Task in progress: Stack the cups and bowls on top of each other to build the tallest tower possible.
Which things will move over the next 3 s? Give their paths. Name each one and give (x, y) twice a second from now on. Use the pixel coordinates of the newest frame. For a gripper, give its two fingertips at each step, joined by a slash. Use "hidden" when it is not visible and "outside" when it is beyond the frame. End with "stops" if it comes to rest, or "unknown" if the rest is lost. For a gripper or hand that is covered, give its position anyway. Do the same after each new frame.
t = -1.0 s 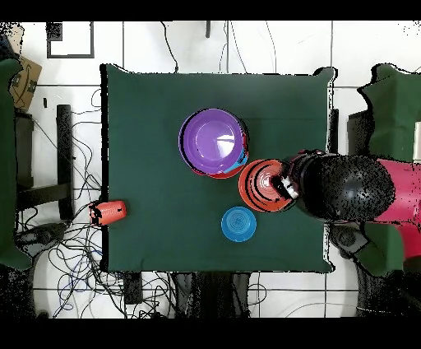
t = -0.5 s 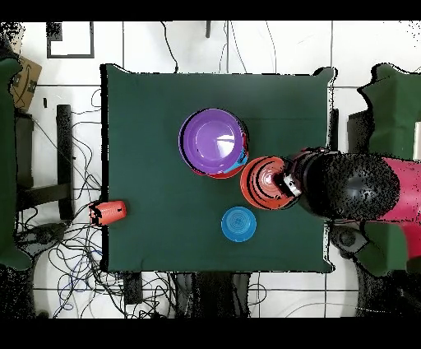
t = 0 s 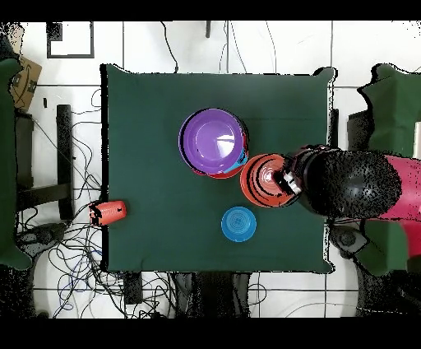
stack of orange bowls: (269, 180) (264, 176) (258, 174) (252, 173) (247, 173) (246, 173) (246, 170)
gripper: (292, 163)/(292, 163) (288, 158)/(288, 158) (282, 157)/(282, 157) (275, 156)/(275, 156) (270, 156)/(270, 156) (270, 156)/(270, 156) (267, 153)/(267, 153)

